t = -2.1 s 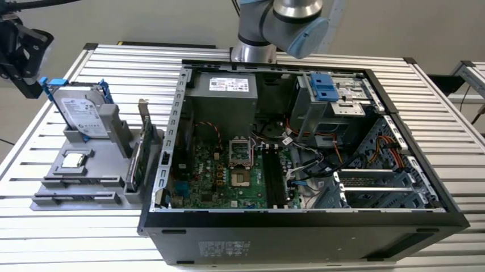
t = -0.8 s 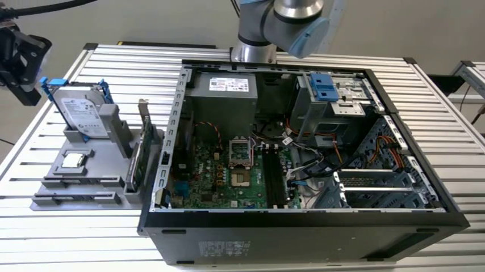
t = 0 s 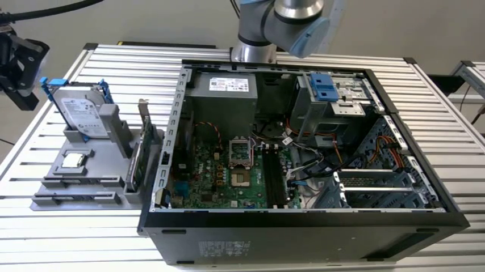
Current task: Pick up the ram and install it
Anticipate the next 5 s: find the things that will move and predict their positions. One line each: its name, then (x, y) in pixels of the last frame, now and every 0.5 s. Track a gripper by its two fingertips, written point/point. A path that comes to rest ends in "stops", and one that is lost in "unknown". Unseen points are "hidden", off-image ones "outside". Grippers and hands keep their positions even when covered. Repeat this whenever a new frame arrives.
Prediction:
gripper: (31, 106)/(31, 106) (29, 109)/(29, 109) (28, 112)/(28, 112) (26, 115)/(26, 115) (26, 117)/(26, 117) stops

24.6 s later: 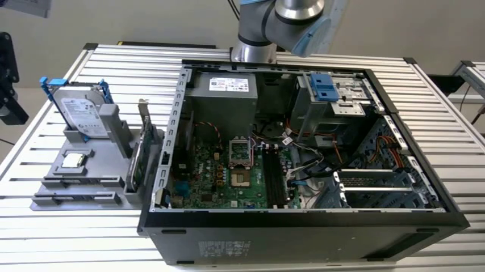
gripper: (18, 122)/(18, 122) (18, 122)/(18, 122) (25, 92)/outside (26, 92)/outside (26, 93)/outside (26, 94)/outside (27, 95)/outside (28, 97)/(1, 146) (30, 99)/(3, 148) (32, 102)/(6, 151) (34, 104)/(9, 153)

